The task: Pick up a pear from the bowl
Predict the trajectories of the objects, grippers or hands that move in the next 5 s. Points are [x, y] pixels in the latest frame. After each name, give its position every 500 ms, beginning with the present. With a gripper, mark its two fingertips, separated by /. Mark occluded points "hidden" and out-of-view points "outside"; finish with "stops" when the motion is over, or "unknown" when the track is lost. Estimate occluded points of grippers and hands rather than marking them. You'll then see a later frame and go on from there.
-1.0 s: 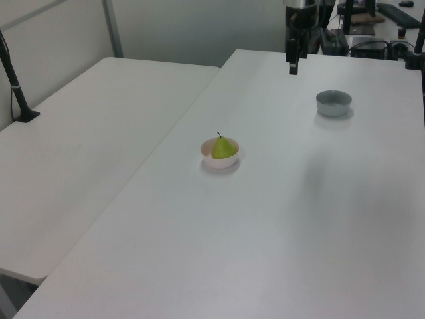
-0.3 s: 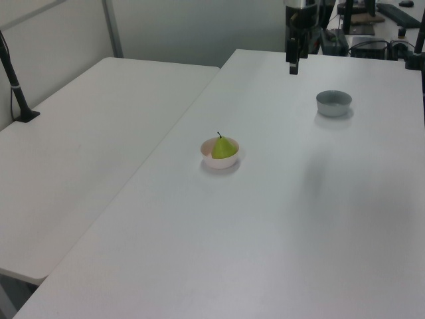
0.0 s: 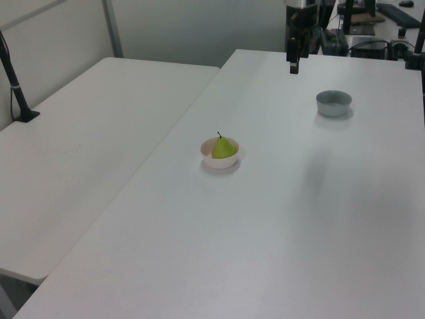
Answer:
gripper: [304, 59]/[294, 73] [305, 57]/[295, 72] [300, 55]/[290, 70] [265, 68]/[256, 82] [240, 100]/[233, 116] [231, 127]/[225, 145] [229, 134]/[222, 152] [225, 136]/[218, 154] [225, 140]/[219, 157] stops

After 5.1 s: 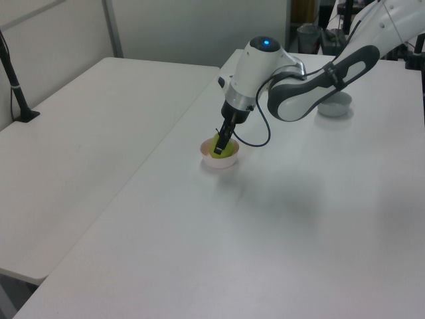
green pear: [221, 146] [217, 125] [226, 104] [235, 102] [237, 111] [238, 114] stops
gripper: [223, 138]/[217, 153] [219, 115]/[213, 129] [227, 97]/[219, 110] [244, 93]/[235, 105] [240, 103]/[232, 114] [241, 106]/[233, 117] [242, 106]/[233, 119] [237, 93]/[227, 106] [241, 73]/[228, 87] [264, 60]/[251, 73] [305, 47]/[298, 61]

